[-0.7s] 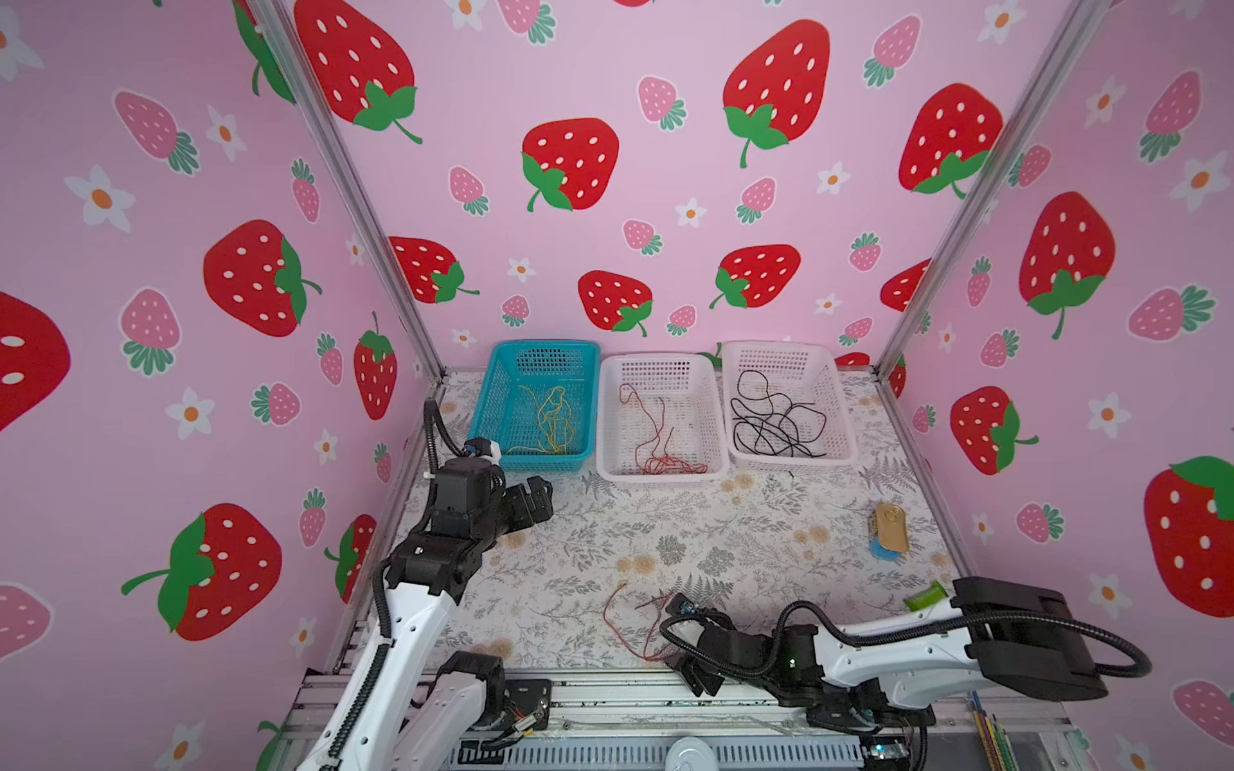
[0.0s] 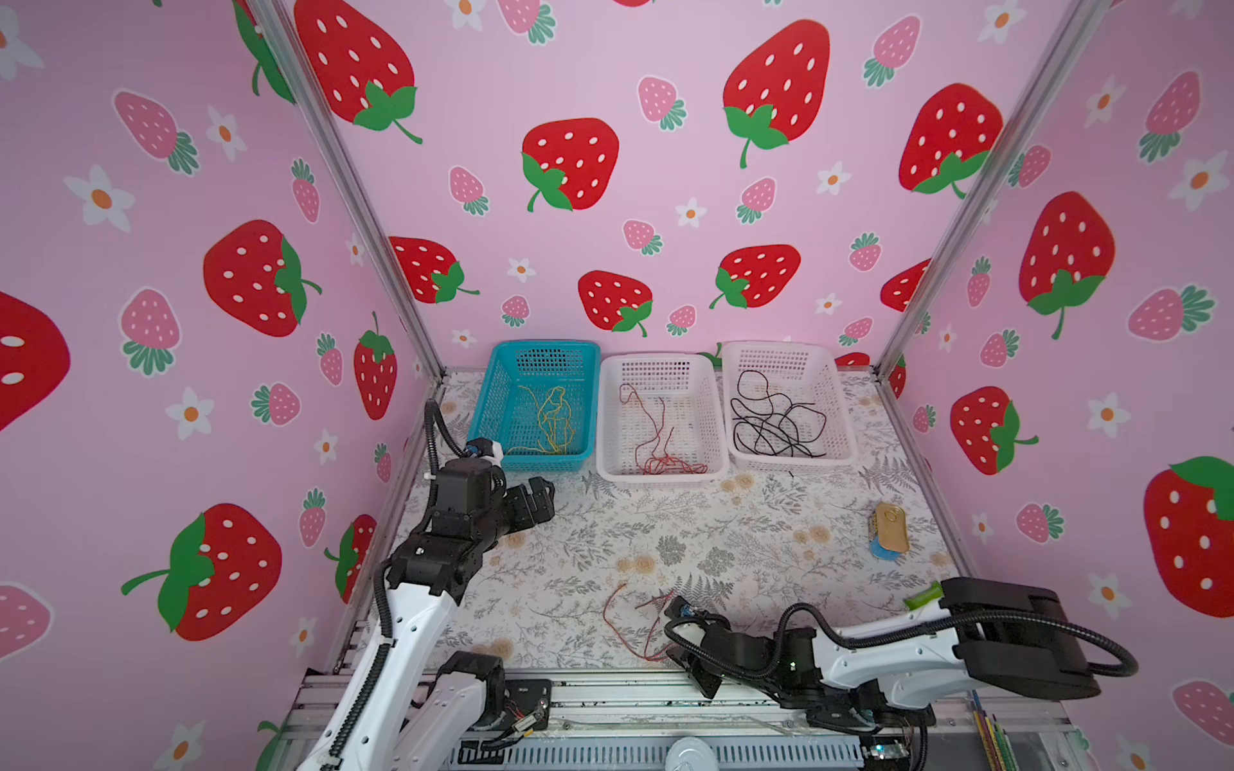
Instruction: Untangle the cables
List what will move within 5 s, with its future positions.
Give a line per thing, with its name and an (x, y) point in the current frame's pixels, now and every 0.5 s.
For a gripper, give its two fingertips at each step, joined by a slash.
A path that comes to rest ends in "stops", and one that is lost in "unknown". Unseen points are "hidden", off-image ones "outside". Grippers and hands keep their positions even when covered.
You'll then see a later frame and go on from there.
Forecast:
thin red cable: (638, 625) (650, 604) (664, 581) (675, 533) (684, 478) (674, 419) (665, 426) (663, 432) (662, 437) stops
robot's right gripper: (669, 654)/(677, 642) (670, 646)/(670, 645) (677, 625)/(678, 625) (685, 587)/(686, 587) (690, 520)/(691, 519) (678, 448)/(678, 448) (670, 432)/(671, 431) (668, 441)/(669, 441) (666, 443)/(667, 443) (658, 440)/(671, 437) (666, 397)/(701, 388)

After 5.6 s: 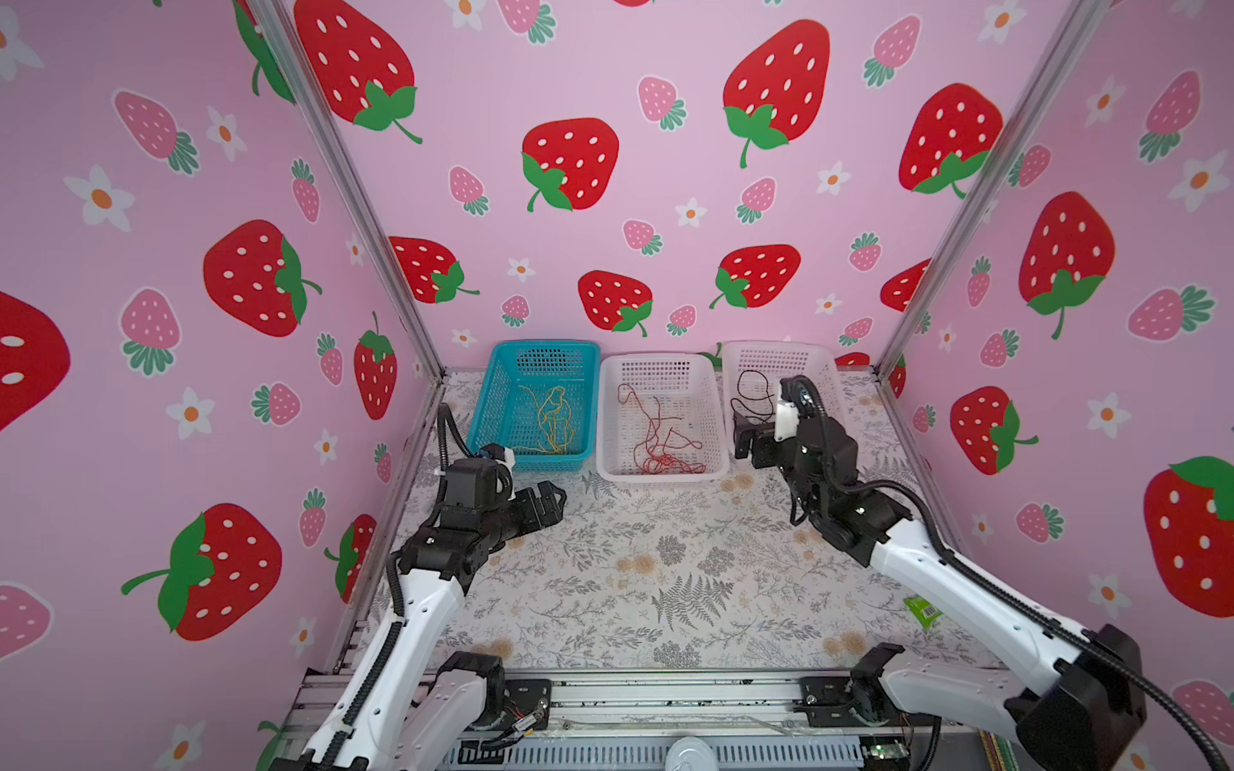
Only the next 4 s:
robot's left gripper: (521, 509)/(563, 495) (506, 510)/(552, 494) (500, 514)/(551, 509) (488, 501)/(539, 496) (468, 497)/(516, 485) (471, 487)/(518, 478) (481, 488)/(526, 481) stops
robot's right gripper: (735, 412)/(786, 408) (806, 450)/(860, 461) (837, 464)/(890, 481) (837, 461)/(888, 478) (826, 466)/(876, 479) stops

